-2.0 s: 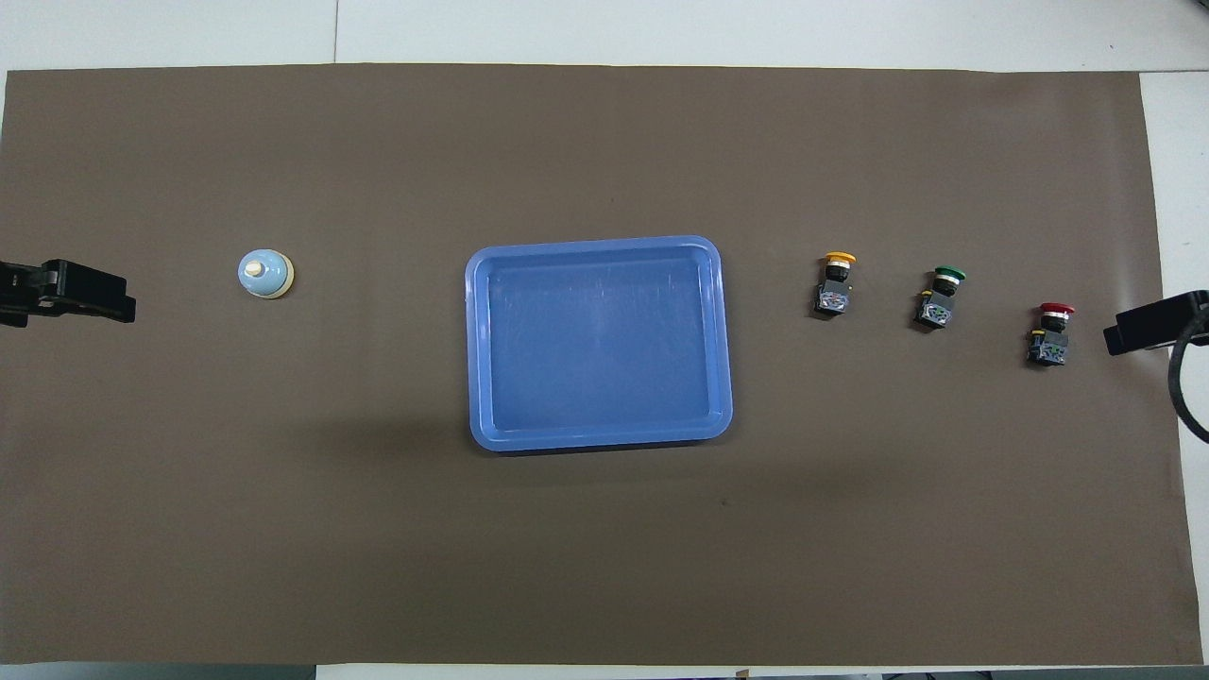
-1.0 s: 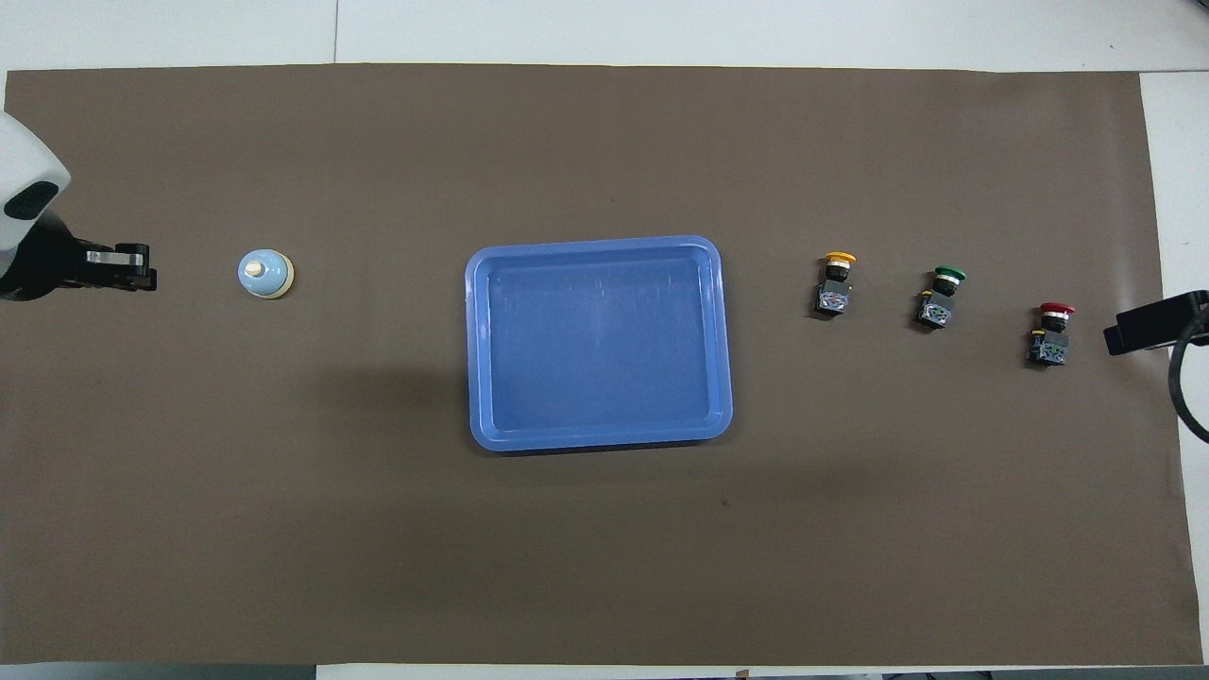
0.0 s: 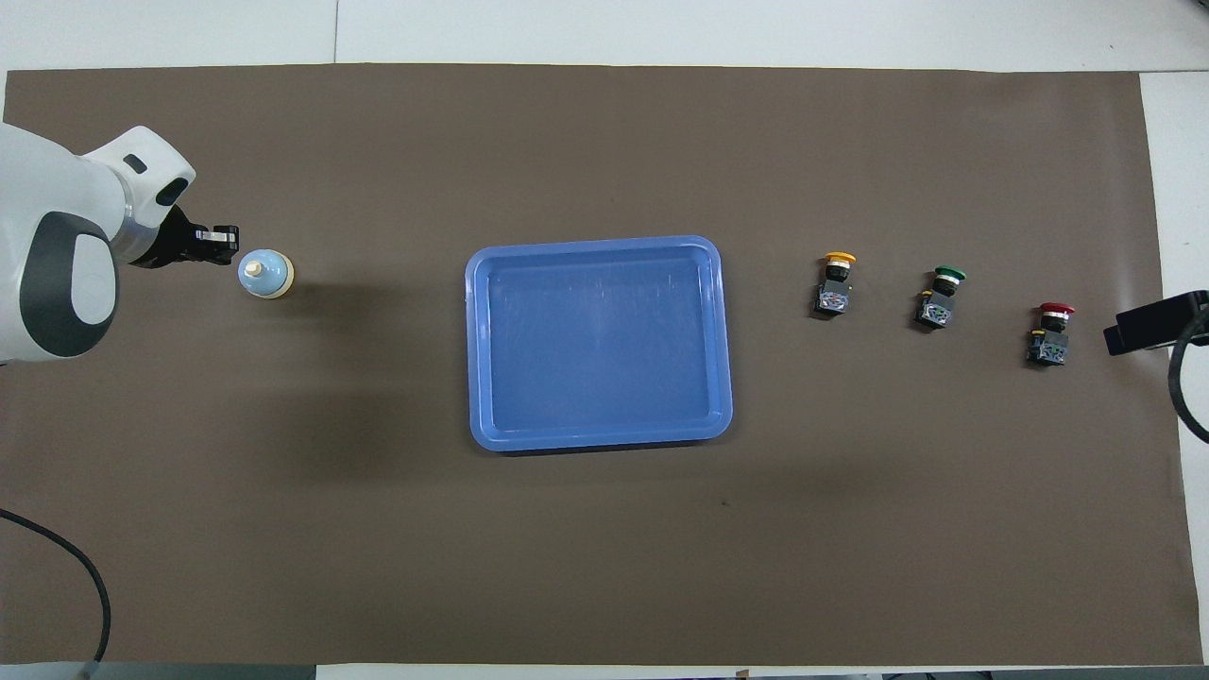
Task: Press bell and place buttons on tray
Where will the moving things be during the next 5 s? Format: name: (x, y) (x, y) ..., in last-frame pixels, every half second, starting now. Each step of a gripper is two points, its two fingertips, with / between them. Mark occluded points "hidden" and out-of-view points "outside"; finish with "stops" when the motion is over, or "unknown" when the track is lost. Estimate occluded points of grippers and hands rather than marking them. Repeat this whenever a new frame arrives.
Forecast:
yellow push button: (835, 285) (835, 285) (835, 285) (835, 285) (835, 285) (835, 285) (835, 285) (835, 285) (835, 285) (833, 285) (804, 276)
robot's left gripper: (216, 251)/(216, 251) (228, 257)/(227, 257) (245, 255)/(244, 255) (242, 258)/(241, 258) (174, 256)/(144, 258) (126, 303)/(25, 310) (110, 306)/(6, 314) (117, 313)/(14, 320) stops
robot's right gripper: outside/(1120, 339) outside/(1120, 339) outside/(1119, 339) outside/(1119, 341) (1197, 320)/(1089, 333) (1018, 312)/(929, 308) (908, 282)/(838, 271) (872, 276)/(808, 264) (864, 279)/(801, 268) (841, 278)/(814, 274) (837, 270)/(809, 266)

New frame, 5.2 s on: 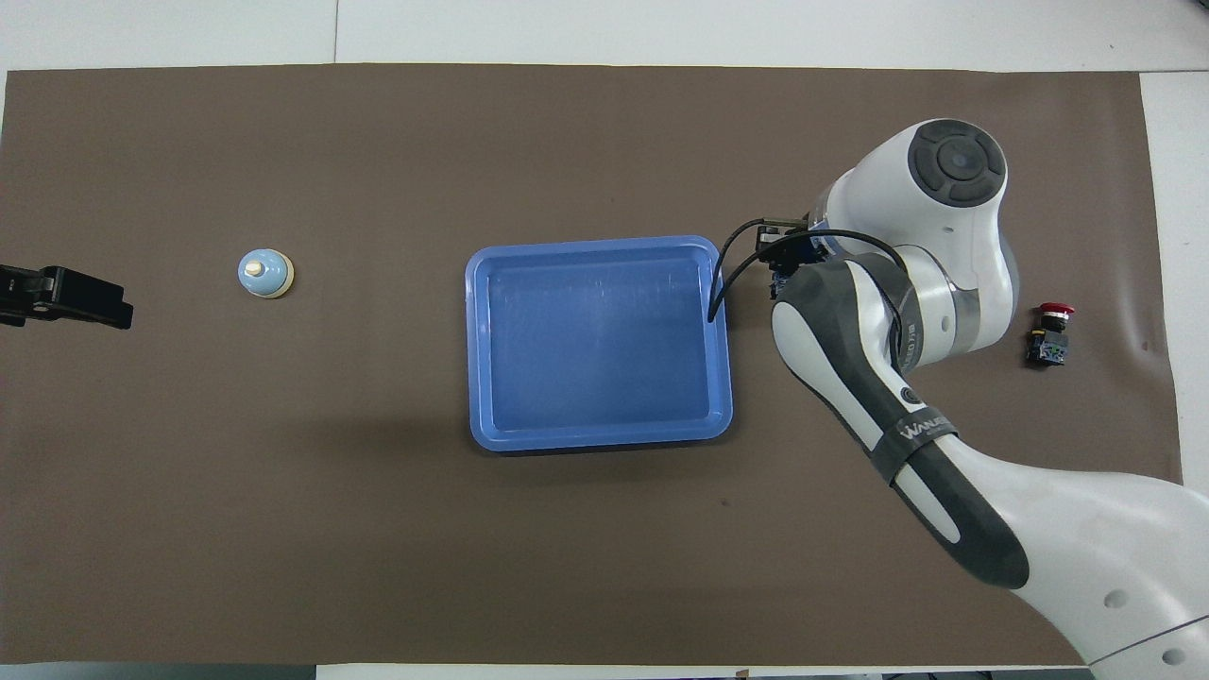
yellow push button: (788, 270) (658, 324) stops
green push button: hidden (939, 297) (939, 297) (939, 297) hidden (939, 297) hidden hidden (929, 297) (926, 295) (912, 278)
robot's right gripper: (803, 264)/(773, 260) (668, 316)/(639, 316) (674, 323)/(646, 323) (690, 325)/(634, 322) (795, 286)/(723, 271) (955, 279)/(883, 260) (964, 295)/(900, 271) (950, 296)/(898, 277) (944, 299)/(898, 282) (932, 297)/(906, 287) (924, 281)/(896, 272)

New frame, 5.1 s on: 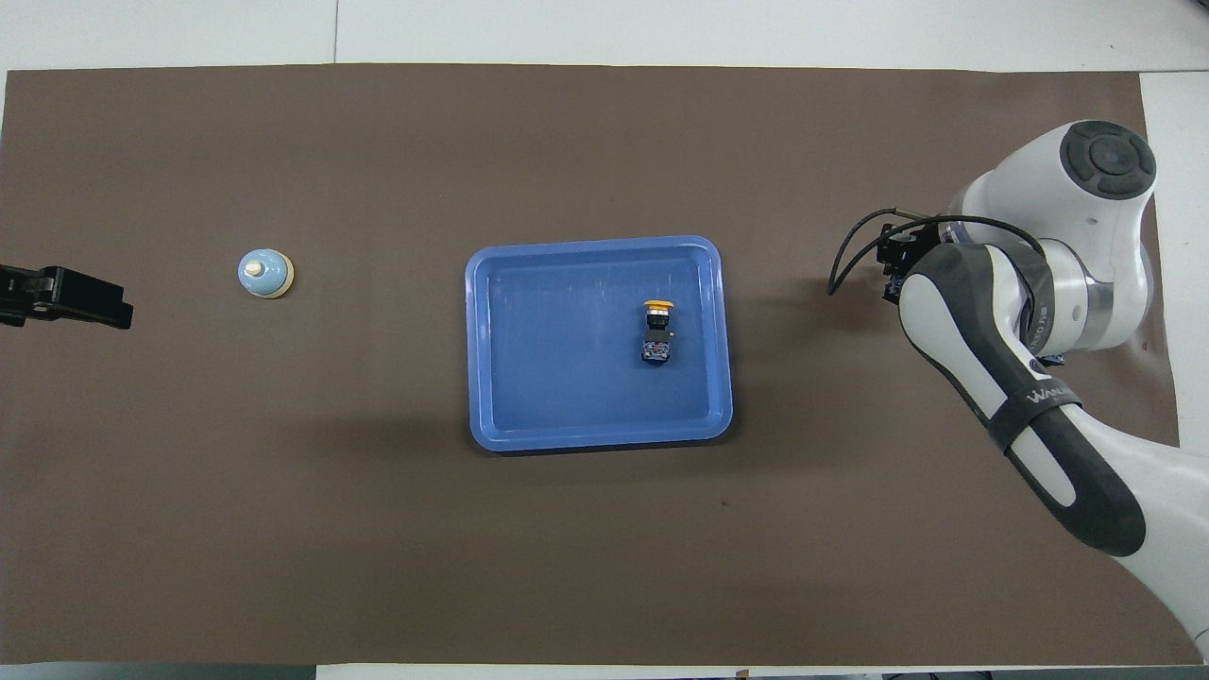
green push button: (910, 276) hidden (626, 320) (591, 338) hidden (597, 342) stops
robot's right gripper: (919, 275)/(890, 266) (784, 274)/(755, 264) (637, 319)/(607, 311) (603, 335)/(575, 328) (618, 344)/(571, 333) (635, 337)/(568, 315) (836, 273)/(762, 244) (1060, 284)/(979, 270) (1117, 323)/(1044, 311) (1093, 336)/(1023, 324) (1068, 340)/(1027, 333)

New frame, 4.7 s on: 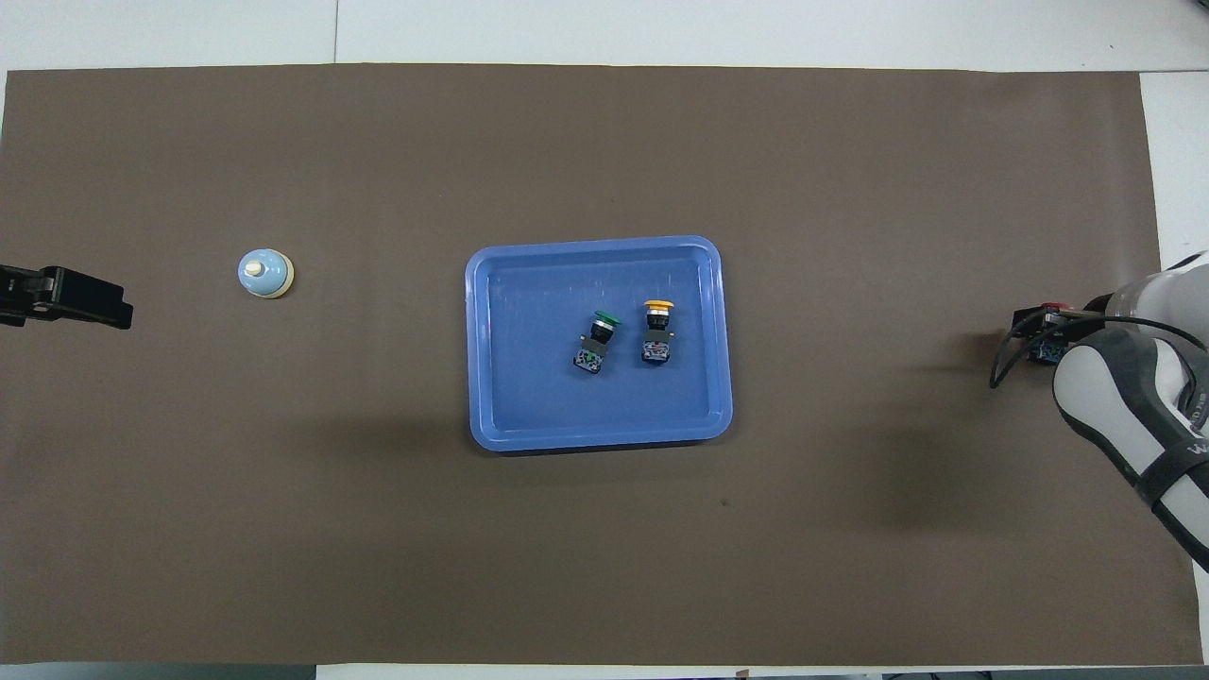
red push button: (1050, 334) (1049, 331) (1020, 313) (832, 284) (618, 325) hidden hidden hidden (520, 359) stops
robot's right gripper: (1088, 340)/(1020, 328) (1061, 339)/(1032, 334) (1037, 319)/(1007, 316) (853, 286)/(821, 280) (635, 328)/(603, 322) (541, 350)/(511, 346) (533, 361)/(505, 358) (542, 369)/(500, 365) (610, 342)/(539, 327) (831, 269)/(748, 255) (1002, 260)/(913, 267)

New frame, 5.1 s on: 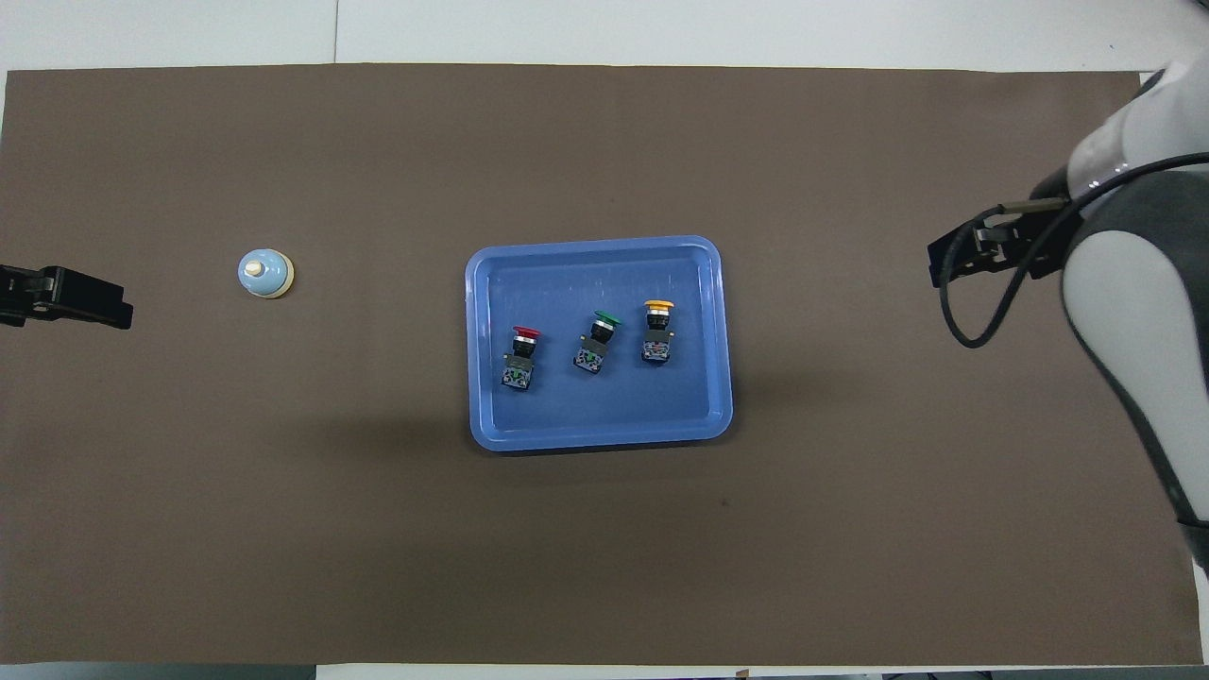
robot's left gripper: (112, 317)/(9, 316) (114, 316)/(10, 314) (143, 277)/(119, 278) (208, 242)/(208, 242) (230, 253)/(229, 253) (242, 256)/(242, 256) (232, 256)/(231, 256) (124, 253)/(68, 259) (54, 292)/outside (62, 292)/outside (64, 292)/outside
robot's right gripper: (1029, 266)/(937, 274) (1195, 331)/(1080, 342) (1199, 317)/(1087, 324) (1186, 318)/(1075, 323) stops

